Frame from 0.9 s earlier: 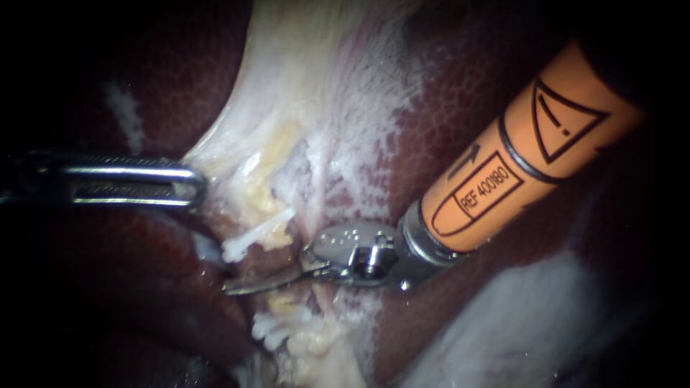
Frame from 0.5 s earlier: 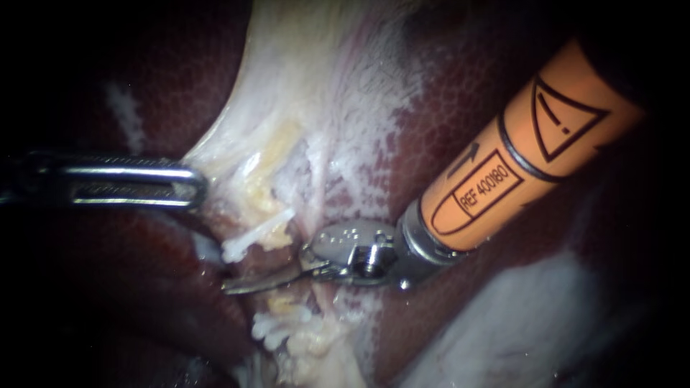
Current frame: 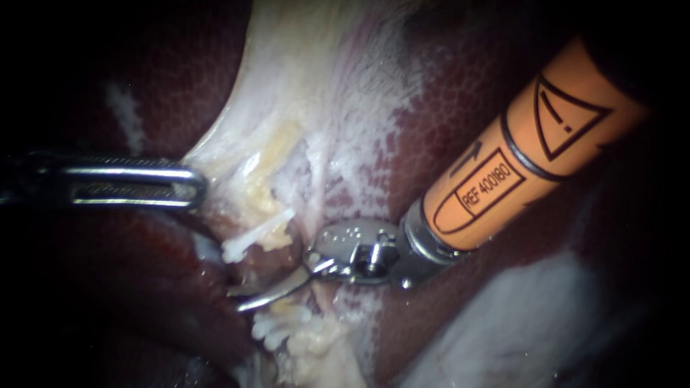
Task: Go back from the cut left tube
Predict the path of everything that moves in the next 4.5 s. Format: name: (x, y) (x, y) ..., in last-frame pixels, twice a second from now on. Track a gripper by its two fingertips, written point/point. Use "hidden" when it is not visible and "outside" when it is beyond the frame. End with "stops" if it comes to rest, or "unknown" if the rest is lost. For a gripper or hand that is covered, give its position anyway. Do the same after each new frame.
pale gallbladder: (282, 108) (282, 108) (282, 108) (282, 108) (282, 108) (282, 108) (285, 108) (296, 108) (305, 109) (310, 110)
left gripper: (204, 181)/(202, 200) (204, 181)/(202, 200) (203, 180)/(201, 200) (202, 178)/(200, 198) (201, 176)/(199, 196) (201, 176)/(199, 195) (207, 177)/(205, 197) (231, 186)/(229, 206) (255, 194)/(253, 213) (270, 199)/(267, 217)
right gripper: (227, 293)/(237, 310) (233, 289)/(249, 317) (260, 274)/(282, 313) (321, 242)/(347, 293) (381, 210)/(411, 273) (399, 198)/(417, 269) (403, 193)/(416, 264) (411, 190)/(427, 261) (415, 188)/(431, 259) (417, 186)/(433, 258)

